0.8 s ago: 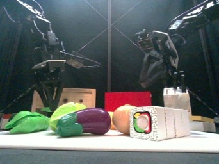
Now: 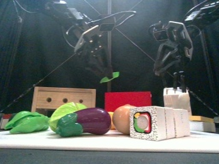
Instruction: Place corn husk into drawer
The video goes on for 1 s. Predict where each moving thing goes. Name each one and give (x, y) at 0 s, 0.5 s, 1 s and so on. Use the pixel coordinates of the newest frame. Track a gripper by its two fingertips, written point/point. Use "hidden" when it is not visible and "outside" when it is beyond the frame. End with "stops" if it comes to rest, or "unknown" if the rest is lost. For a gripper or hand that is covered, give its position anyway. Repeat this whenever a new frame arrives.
green corn husk: (110, 77) (126, 88) (127, 92)
robot's left gripper: (107, 75)/(113, 72) (122, 84)/(130, 83) (123, 88)/(132, 87)
robot's right gripper: (153, 63)/(157, 71) (153, 67)/(157, 75) (153, 71)/(157, 79)

